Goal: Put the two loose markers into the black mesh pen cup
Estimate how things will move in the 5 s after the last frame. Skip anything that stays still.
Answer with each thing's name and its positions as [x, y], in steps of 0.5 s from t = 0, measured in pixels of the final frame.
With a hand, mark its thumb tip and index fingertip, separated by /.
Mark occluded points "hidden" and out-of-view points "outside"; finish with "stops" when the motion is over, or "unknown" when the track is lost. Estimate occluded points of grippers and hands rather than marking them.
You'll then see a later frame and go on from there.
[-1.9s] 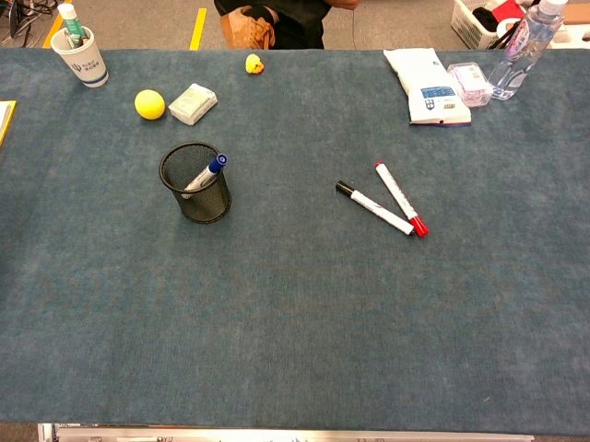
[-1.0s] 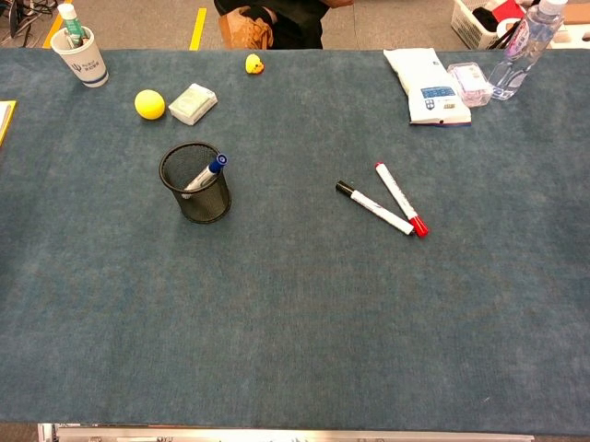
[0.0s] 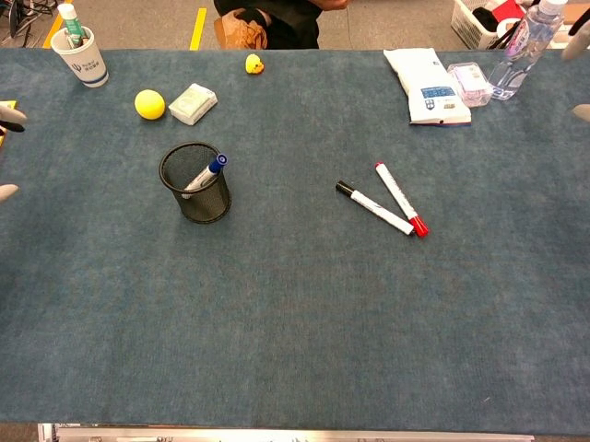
black mesh pen cup: [196, 182] [196, 182] [196, 182] [196, 182] [201, 183] [199, 174] [187, 162] [173, 160] [160, 164] [146, 165] [140, 165]
blue-capped marker: [205, 176] [205, 176] [205, 176] [205, 176] [208, 178] [207, 166] [196, 155] [182, 160] [168, 166] [154, 167] [149, 168]
left robot hand: [17, 188]/[25, 118] [120, 199]/[132, 122] [166, 200]/[181, 129] [181, 203]/[197, 139] [195, 204]/[206, 144] [194, 195]/[200, 133] [183, 186]/[186, 118] [167, 190]/[174, 111] [154, 195]/[162, 115] [141, 196]/[148, 116] [136, 196]/[142, 117]
right robot hand: [574, 110]/[564, 57] outside outside outside outside outside outside [484, 182]/[464, 150] [464, 204]/[441, 179] [446, 219]/[423, 198] [431, 222]/[409, 204]

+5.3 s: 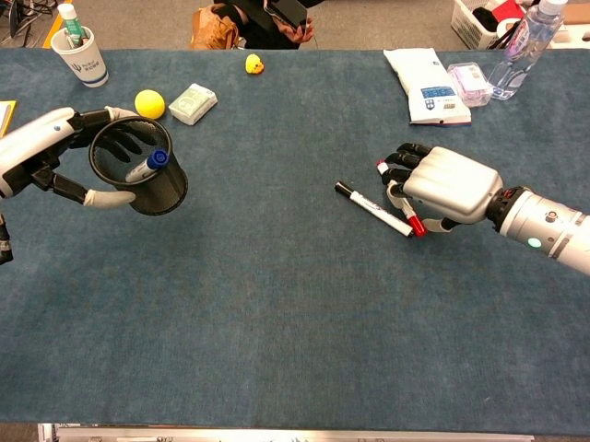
black mesh pen cup: [138, 166] [138, 166] [140, 166] [160, 166] [184, 170] [207, 178] [223, 180] [234, 178] [231, 173] [223, 170] [212, 168]
red-capped marker: [401, 198] [412, 197] [424, 194] [418, 165] [379, 135] [313, 110] [268, 111] [253, 139] [242, 170] [232, 171] [223, 169]
blue-capped marker: [147, 168] [147, 167] [148, 168] [168, 167] [191, 170] [215, 179] [232, 180] [242, 178] [236, 176] [223, 175] [213, 173]
left robot hand: [134, 196]/[139, 117] [134, 196]/[139, 117] [136, 197]/[142, 118] [155, 195]/[163, 119] [178, 197]/[187, 125] [201, 204]/[211, 134] [217, 205]/[228, 134] [227, 204]/[239, 131] [225, 199]/[236, 126] [217, 196]/[228, 123] [207, 194]/[218, 122]
right robot hand: [423, 223]/[401, 206] [419, 223]/[407, 211] [422, 219]/[414, 209] [420, 189]/[412, 173] [383, 149]/[377, 130] [319, 108]/[316, 88] [273, 105]/[270, 87] [259, 124]/[249, 84] [292, 145]/[272, 78] [374, 169]/[350, 122] [433, 205]/[402, 180]

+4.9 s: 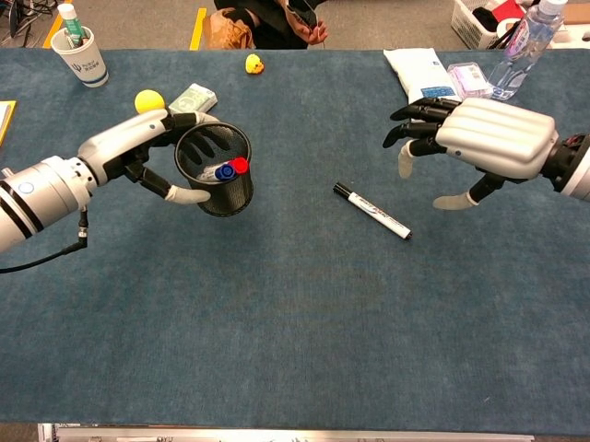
black mesh pen cup: [215, 169] [203, 164] [197, 160] [193, 156] [190, 153] [189, 150] [189, 147] [196, 158] [221, 173] [239, 175] [246, 173]
red-capped marker: [225, 170] [213, 166] [207, 161] [203, 158] [200, 154] [199, 152] [199, 149] [206, 159] [231, 174] [249, 176] [257, 174]
black-capped marker: [372, 212] [372, 212] [372, 212] [369, 212] [368, 217] [375, 212] [379, 201] [365, 148] [323, 94] [273, 98] [258, 126]
blue-capped marker: [216, 174] [204, 169] [198, 165] [195, 160] [191, 157] [191, 155] [191, 152] [198, 163] [222, 179] [241, 180] [248, 178]
left robot hand: [209, 195]/[220, 122] [197, 191]/[208, 118] [192, 187]/[202, 113] [188, 183]/[199, 109] [185, 180]/[196, 105] [184, 177]/[195, 103] [184, 175]/[194, 100] [191, 185]/[201, 111] [215, 199]/[228, 126] [232, 200]/[245, 128] [239, 199]/[252, 125]
right robot hand: [435, 203]/[405, 176] [424, 213]/[393, 194] [408, 222]/[377, 207] [395, 224]/[366, 211] [384, 228]/[362, 219] [380, 223]/[367, 215] [378, 213]/[371, 204] [366, 162]/[357, 146] [322, 104]/[314, 82] [269, 102]/[265, 85] [250, 111]/[244, 85]

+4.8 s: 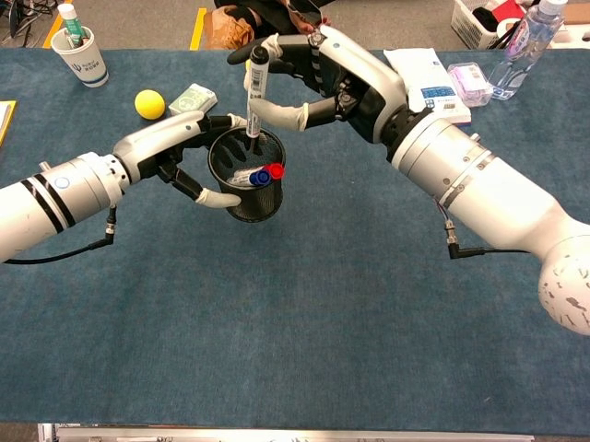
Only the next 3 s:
black mesh pen cup: [247, 174] [245, 171] [232, 180] [224, 189] [222, 194] stops
red-capped marker: [258, 175] [255, 173] [241, 182] [232, 191] [228, 197] [224, 198] [223, 197]
black-capped marker: [256, 100] [261, 165] [245, 175] [235, 185] [232, 190] [227, 191] [227, 191]
blue-capped marker: [249, 180] [246, 177] [232, 186] [224, 194] [220, 199] [214, 198] [214, 197]
left robot hand: [240, 200]/[253, 126] [238, 197]/[252, 124] [225, 205]/[238, 137] [217, 213]/[230, 148] [214, 217]/[232, 150] [187, 202]/[211, 126] [151, 181]/[175, 99]
right robot hand: [251, 104]/[248, 87] [249, 122]/[239, 82] [331, 84]/[322, 38] [384, 63]/[377, 13] [395, 63]/[388, 14] [423, 55]/[414, 13] [455, 47]/[442, 18]

